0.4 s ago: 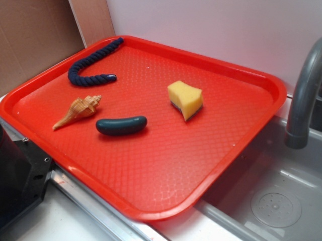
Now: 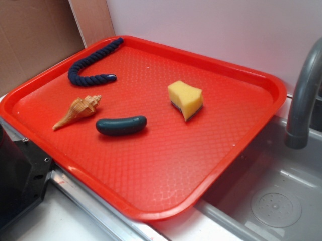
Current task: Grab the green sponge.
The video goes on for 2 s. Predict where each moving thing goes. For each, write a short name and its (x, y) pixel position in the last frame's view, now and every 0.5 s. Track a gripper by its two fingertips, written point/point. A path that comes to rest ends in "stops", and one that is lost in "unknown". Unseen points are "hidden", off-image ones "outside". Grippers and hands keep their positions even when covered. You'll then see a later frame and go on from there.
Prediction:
yellow and green sponge: (185, 100) (185, 100) (185, 100) (191, 98) (152, 70)
robot's right gripper: outside (98, 50)/(136, 56) (157, 85)/(199, 79) (180, 111)/(220, 111) (153, 84)/(173, 86)

